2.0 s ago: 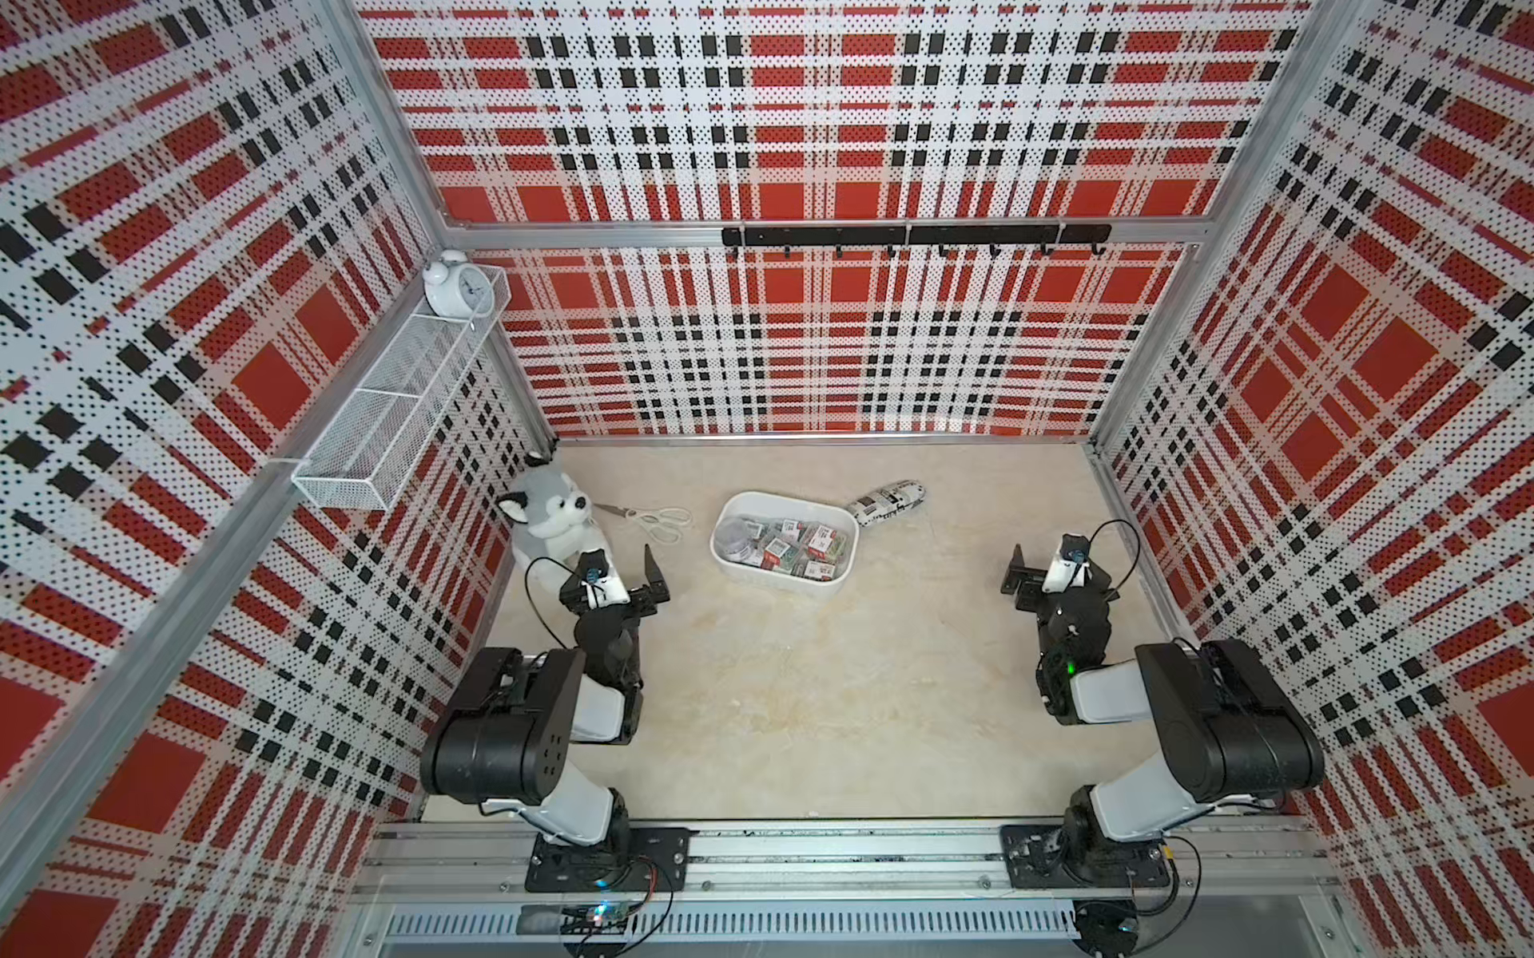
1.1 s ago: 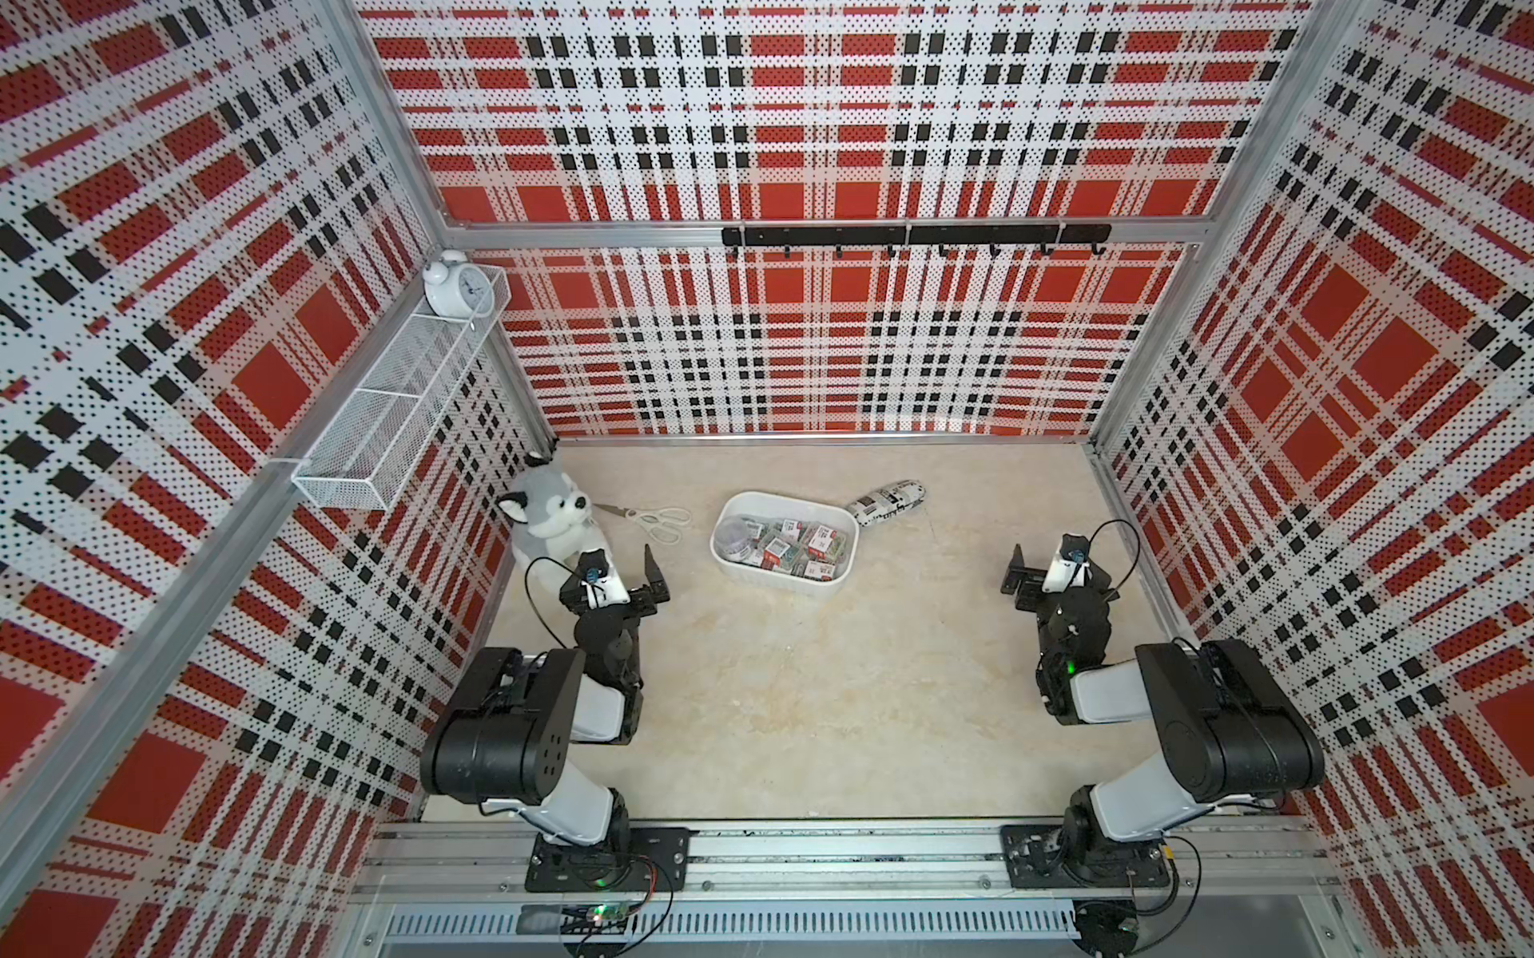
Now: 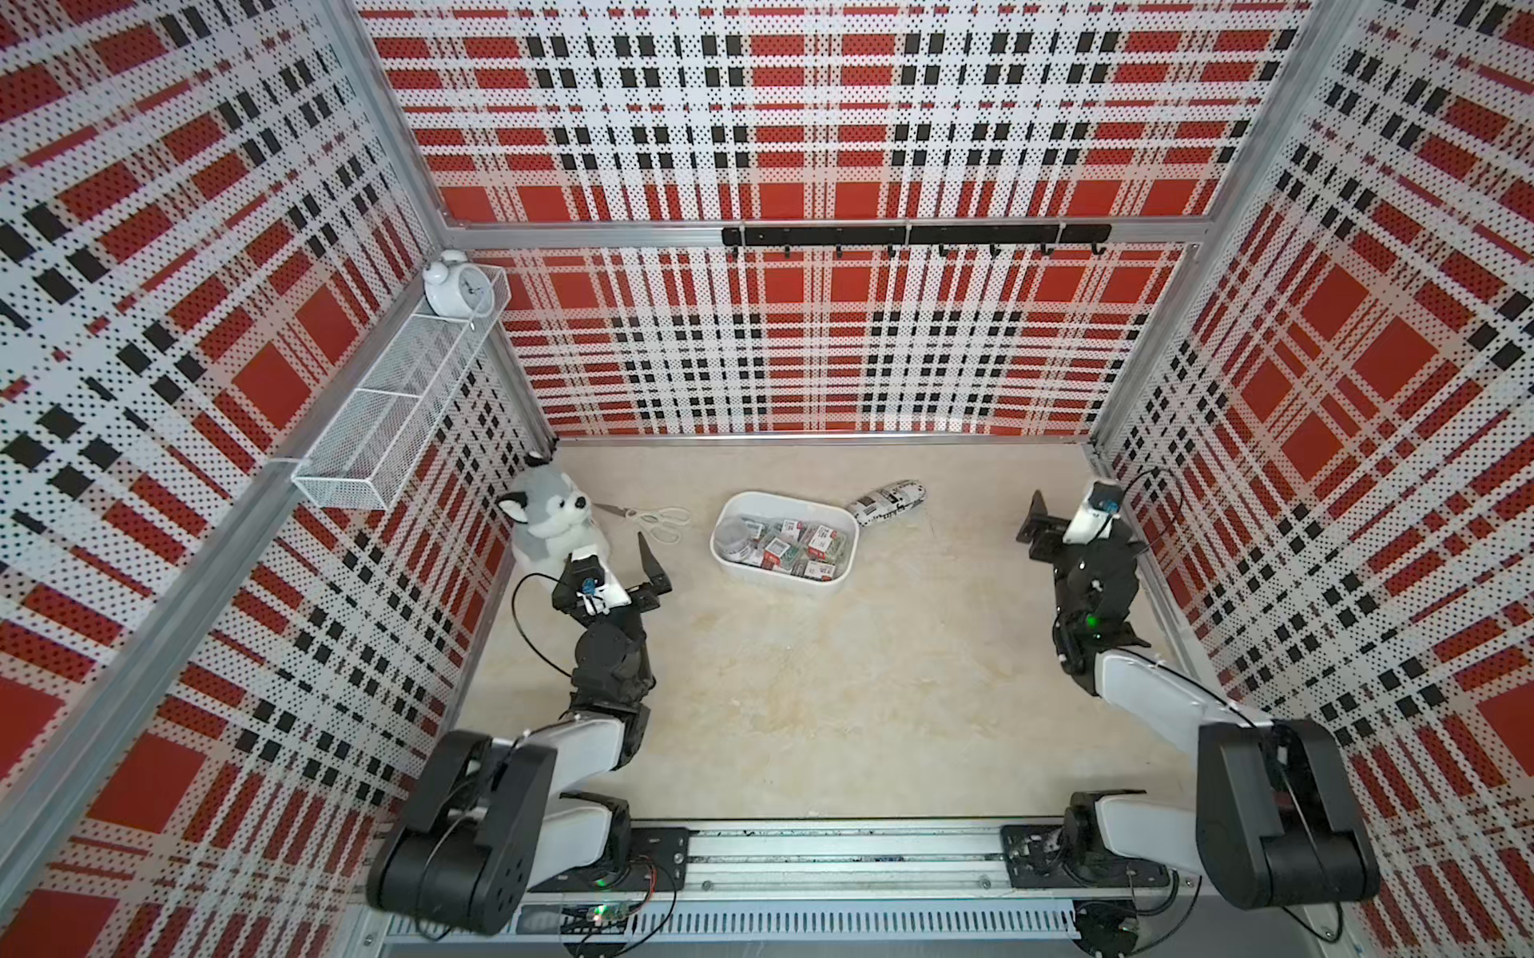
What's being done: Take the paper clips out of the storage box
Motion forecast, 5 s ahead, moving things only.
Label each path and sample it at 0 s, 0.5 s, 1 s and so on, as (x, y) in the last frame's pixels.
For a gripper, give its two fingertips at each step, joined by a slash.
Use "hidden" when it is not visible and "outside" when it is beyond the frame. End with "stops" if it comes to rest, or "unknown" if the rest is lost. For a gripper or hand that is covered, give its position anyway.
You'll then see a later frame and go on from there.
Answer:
white storage box: (784, 541) (784, 541) (784, 541) (784, 541) (784, 541) (784, 542) (789, 555) (814, 580) (835, 610) stops
round clear paper clip tub: (736, 541) (736, 541) (736, 541) (736, 541) (736, 541) (736, 542) (738, 561) (761, 589) (780, 622) stops
rectangular paper clip box: (779, 551) (779, 551) (779, 551) (779, 551) (779, 551) (779, 552) (784, 568) (809, 594) (829, 624) stops
rectangular paper clip box: (822, 541) (822, 541) (822, 541) (822, 541) (822, 541) (822, 542) (827, 551) (852, 575) (872, 603) stops
robot's left gripper: (575, 556)/(640, 537) (597, 482)/(664, 459) (624, 538)/(679, 526) (627, 549)/(672, 538) (629, 549)/(674, 538) (630, 549)/(675, 538) (630, 551)/(675, 540) (631, 553)/(676, 542) stops
robot's right gripper: (1034, 496)/(1094, 507) (973, 453)/(1027, 465) (879, 520)/(912, 525) (846, 534)/(871, 538) (844, 543)/(863, 547) (845, 553)/(855, 555) (852, 553)/(857, 554) (882, 586)/(887, 586) (906, 613)/(911, 613) (905, 618)/(940, 615) (912, 551)/(954, 541)

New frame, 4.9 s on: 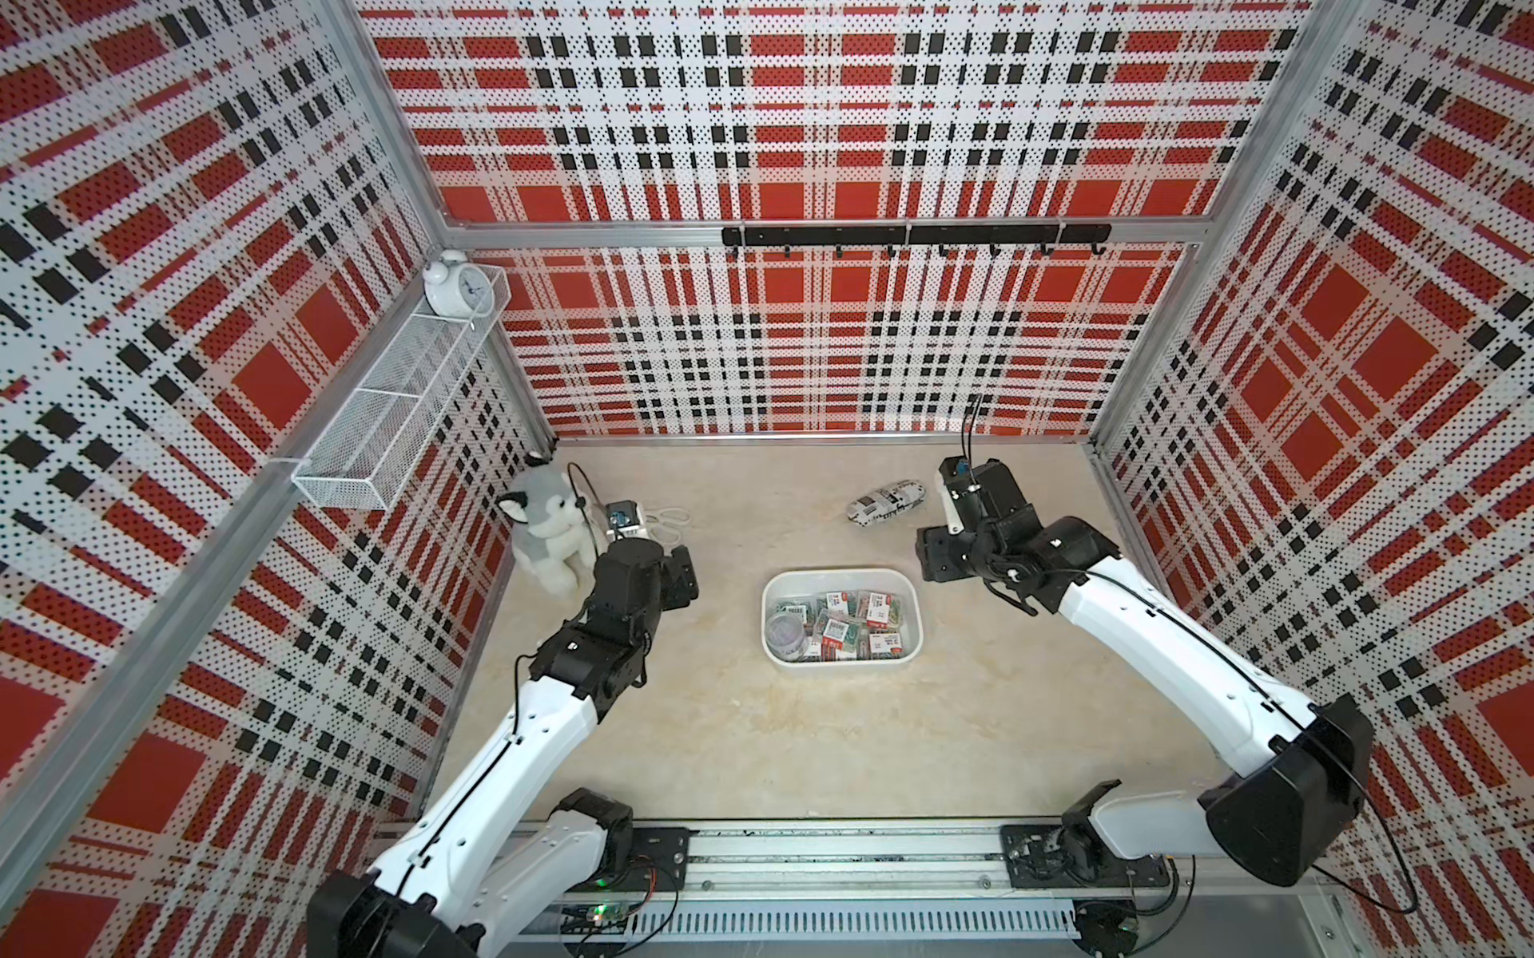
robot's right gripper: (917, 550)/(960, 543) (813, 602)/(854, 571) (778, 626)/(821, 584) (771, 640)/(809, 598) (770, 649)/(806, 608) (778, 643)/(808, 610) (780, 641)/(806, 614) (787, 618)/(815, 591) (860, 639)/(892, 609) (924, 697)/(961, 677) (927, 705)/(964, 694)

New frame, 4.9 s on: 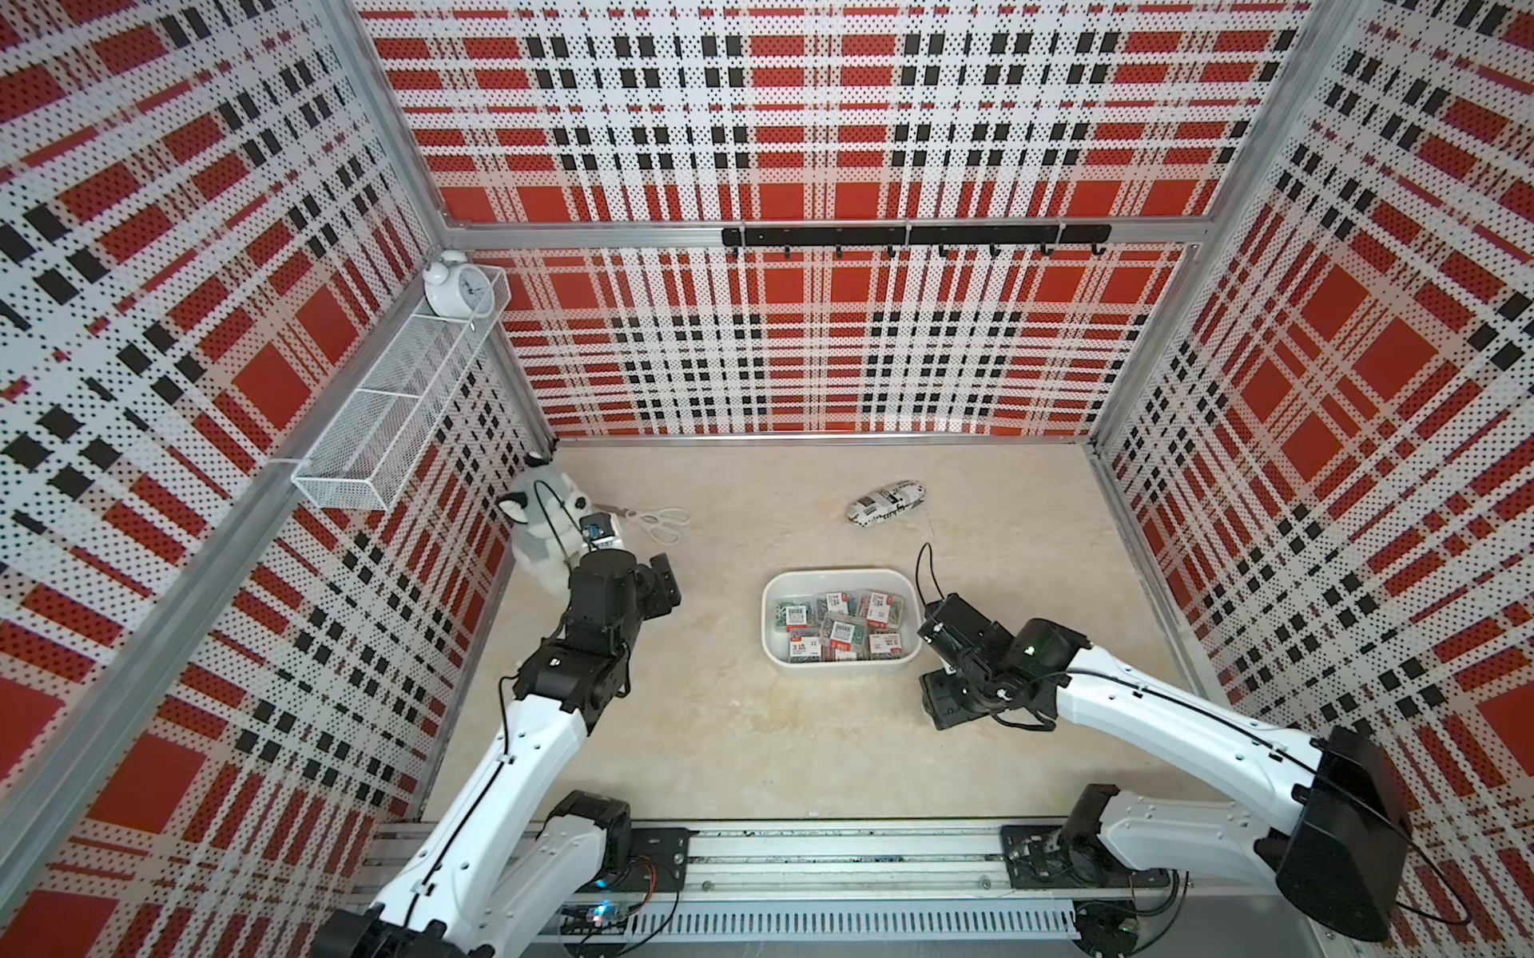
robot's right gripper: (929, 704)/(966, 692) (922, 710)/(959, 701) (918, 707)/(955, 699) (910, 706)/(960, 696) (902, 661)/(953, 648) (853, 594)/(881, 566) (834, 636)/(853, 599) (829, 650)/(846, 606) stops

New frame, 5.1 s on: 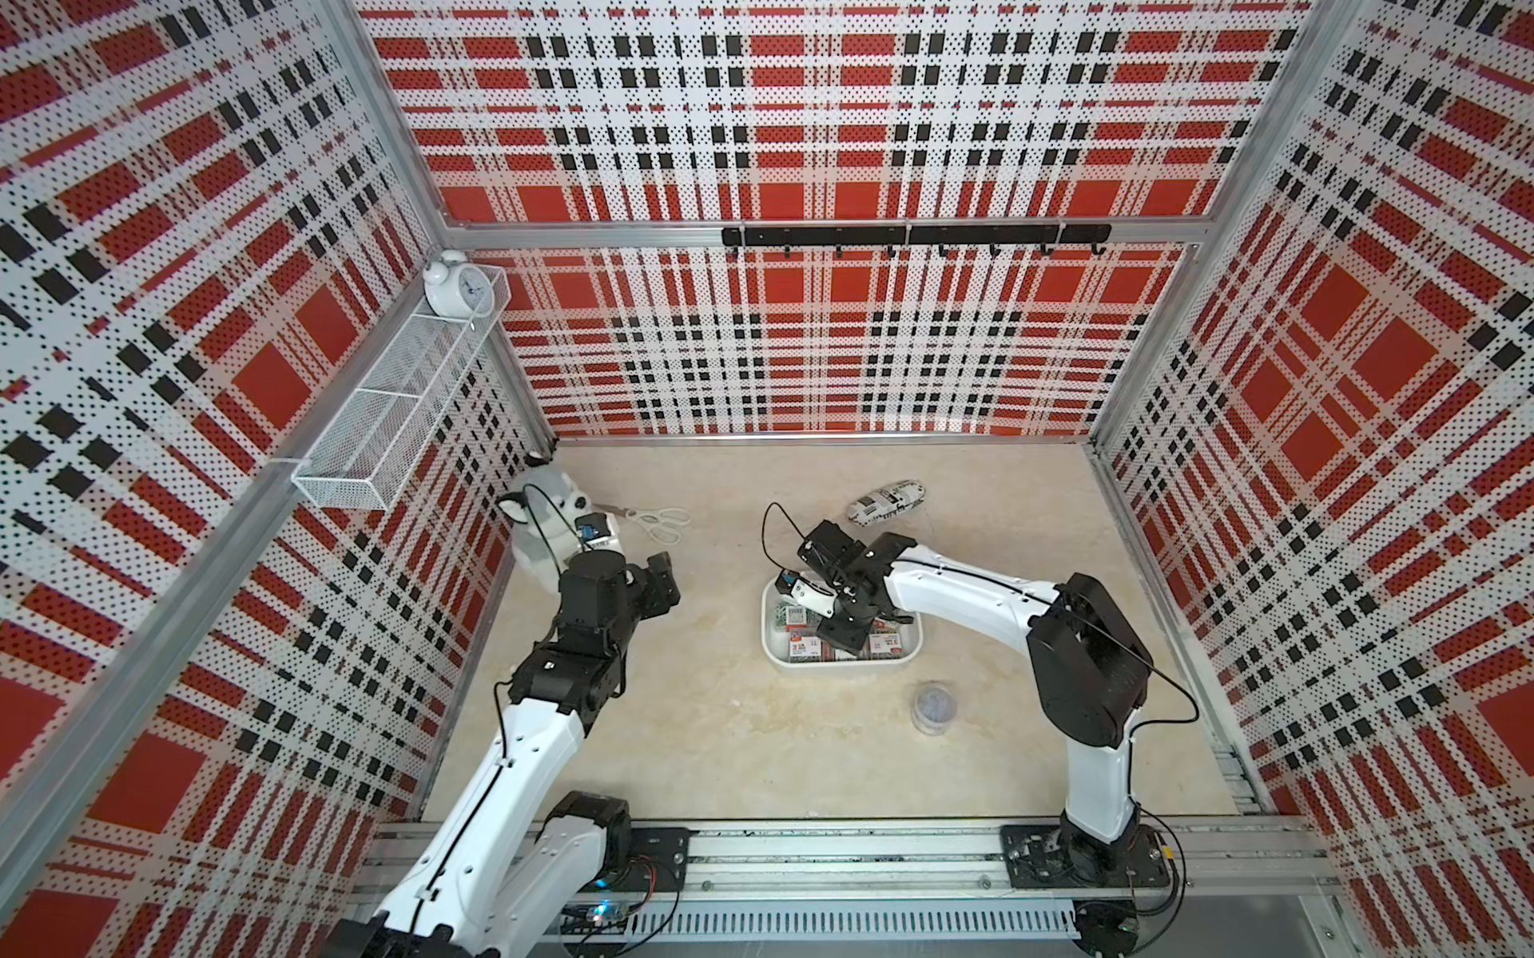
rectangular paper clip box: hidden hidden (840, 628) (835, 622) (834, 622) (837, 613) (856, 606) (865, 682) (853, 714) stops
robot's right gripper: (834, 644)/(846, 616) (834, 648)/(851, 613) (834, 634)/(845, 614) (823, 616)/(836, 598) (825, 623)/(839, 605) (832, 612)/(843, 601) (842, 594)/(856, 584) (865, 676)/(878, 671) (849, 705)/(863, 702) (847, 724)/(864, 721) (850, 724)/(875, 718)

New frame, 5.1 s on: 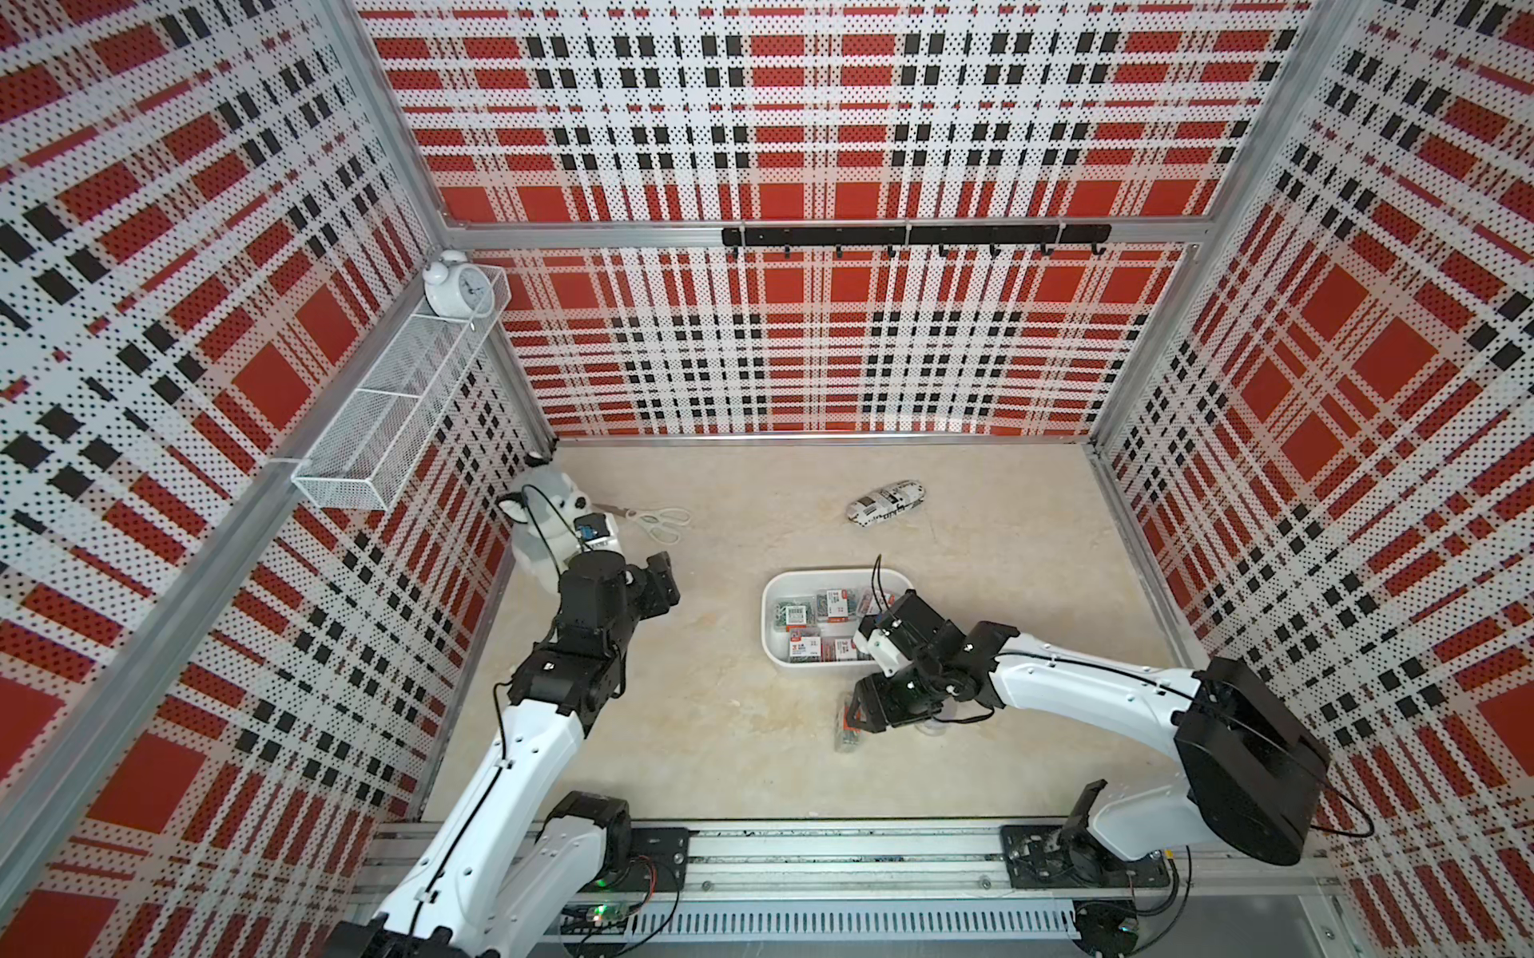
rectangular paper clip box: (851, 726) (851, 727) (860, 727) (868, 726) (870, 726) (874, 723) stops
robot's left gripper: (619, 570)/(667, 557) (619, 570)/(667, 557) (619, 570)/(666, 556) (619, 570)/(667, 556) (619, 570)/(667, 556) (618, 569)/(666, 556) (618, 569)/(666, 556) (617, 569)/(665, 556) (656, 567)/(702, 558) (785, 549)/(831, 551) (860, 574)/(901, 561)
robot's right gripper: (848, 724)/(876, 718) (841, 728)/(871, 719) (848, 729)/(872, 722) (851, 727)/(890, 715) (847, 726)/(895, 716) (855, 725)/(888, 720) (864, 722)/(898, 719) (859, 711)/(904, 707) (931, 567)/(977, 574) (967, 594)/(1012, 600) (976, 586)/(1020, 596)

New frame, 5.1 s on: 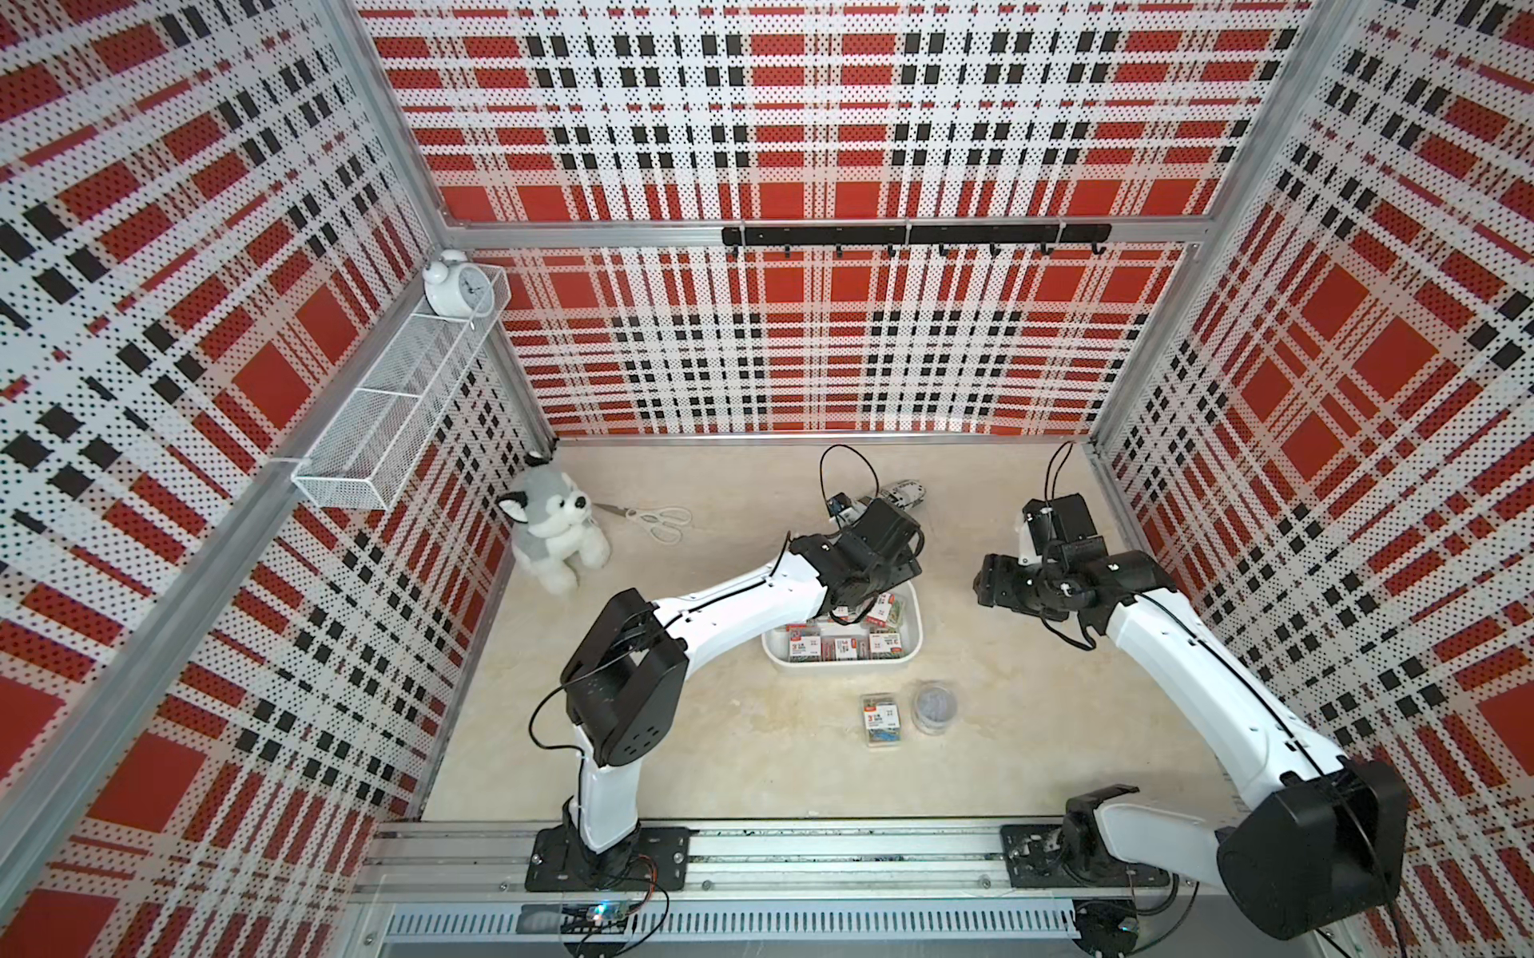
robot's left gripper: (870, 578)/(908, 557) (895, 591)/(924, 555) (877, 615)/(907, 575) (866, 625)/(893, 588) (864, 625)/(887, 596) (864, 622)/(884, 598) (866, 613)/(889, 591) (861, 611)/(886, 590) (848, 596)/(878, 581) (825, 616)/(859, 606) (819, 671)/(857, 668)

